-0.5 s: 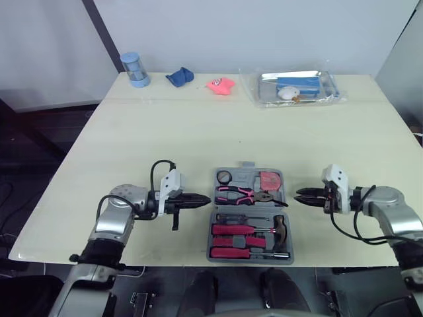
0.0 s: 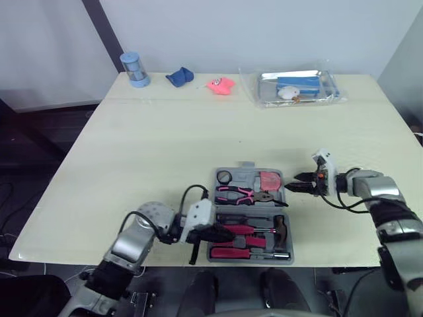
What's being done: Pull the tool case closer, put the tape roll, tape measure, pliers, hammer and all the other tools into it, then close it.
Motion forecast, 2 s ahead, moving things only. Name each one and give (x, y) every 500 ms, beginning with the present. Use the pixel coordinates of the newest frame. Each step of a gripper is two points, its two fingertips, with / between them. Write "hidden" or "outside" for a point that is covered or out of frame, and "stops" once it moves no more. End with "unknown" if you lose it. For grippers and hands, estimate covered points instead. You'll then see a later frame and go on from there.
grey tool case: (250, 216) (249, 215) (248, 215) (247, 213) (249, 227)
left gripper: (235, 234)/(234, 237) (237, 238)/(236, 240) (239, 241)/(238, 244) (239, 240)/(237, 243) (201, 248)/(200, 250)
right gripper: (284, 186)/(293, 177) (274, 183)/(281, 180) (264, 180)/(268, 182) (264, 173)/(269, 176) (279, 199)/(270, 189)

